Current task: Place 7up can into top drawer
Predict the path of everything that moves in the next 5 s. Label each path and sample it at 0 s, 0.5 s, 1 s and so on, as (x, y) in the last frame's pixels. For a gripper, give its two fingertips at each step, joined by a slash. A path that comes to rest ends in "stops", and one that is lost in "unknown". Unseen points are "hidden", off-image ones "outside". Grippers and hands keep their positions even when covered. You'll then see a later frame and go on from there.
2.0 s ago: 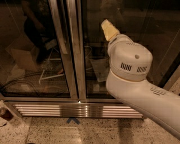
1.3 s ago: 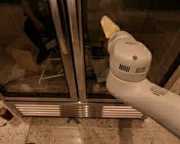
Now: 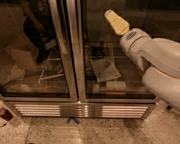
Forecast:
robot gripper with yellow fingers: (108, 12)/(123, 48) (106, 10)/(122, 48) (105, 9)/(120, 48) (107, 6)/(118, 50) (105, 4)/(112, 50) (104, 4)/(110, 49) (104, 2)/(106, 47) (106, 0)/(104, 45) (107, 0)/(103, 44) (101, 0)/(101, 41) (96, 0)/(100, 39)

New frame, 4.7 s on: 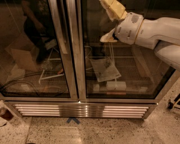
robot gripper with yellow fingers: (100, 0)/(101, 40) (94, 1)/(99, 39) (89, 1)/(98, 37) (88, 1)/(97, 35) (84, 0)/(94, 31) (77, 0)/(87, 26) (75, 0)/(83, 24) (70, 0)/(79, 22) (68, 0)/(77, 20) (66, 0)/(76, 19) (65, 0)/(74, 18)

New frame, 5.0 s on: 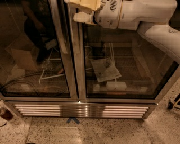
robot gripper with yellow fingers: (65, 0)/(74, 18) (66, 1)/(76, 20) (67, 2)/(78, 22) (67, 3)/(78, 22) (66, 4)/(74, 19) (65, 0)/(73, 19) (67, 0)/(73, 19) (69, 0)/(74, 20) (68, 0)/(75, 21) (71, 0)/(82, 23) (74, 0)/(86, 22)

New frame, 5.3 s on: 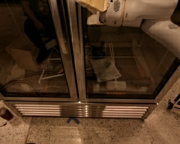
robot gripper with yellow fingers: (76, 0)/(87, 22) (73, 3)/(82, 19) (71, 2)/(80, 18) (69, 1)/(80, 18) (66, 0)/(77, 18) (66, 3)/(76, 17) (66, 5)/(75, 17) (64, 4)/(74, 16) (64, 4)/(74, 16) (63, 6)/(72, 17) (63, 8)/(72, 17)

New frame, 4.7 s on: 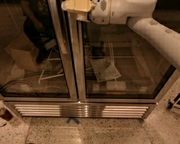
robot gripper with yellow fingers: (62, 6)/(72, 17) (63, 8)/(72, 17) (64, 10)/(72, 17) (66, 12)/(72, 17) stops

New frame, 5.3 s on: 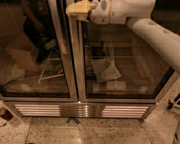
robot gripper with yellow fingers: (67, 12)/(72, 17) (67, 11)/(72, 17) (67, 11)/(73, 16) (68, 10)/(73, 16) (68, 10)/(73, 16) (68, 10)/(73, 16) (68, 10)/(73, 15) (68, 10)/(73, 15) (68, 9)/(73, 15) (64, 1)/(75, 15) (64, 2)/(75, 15)

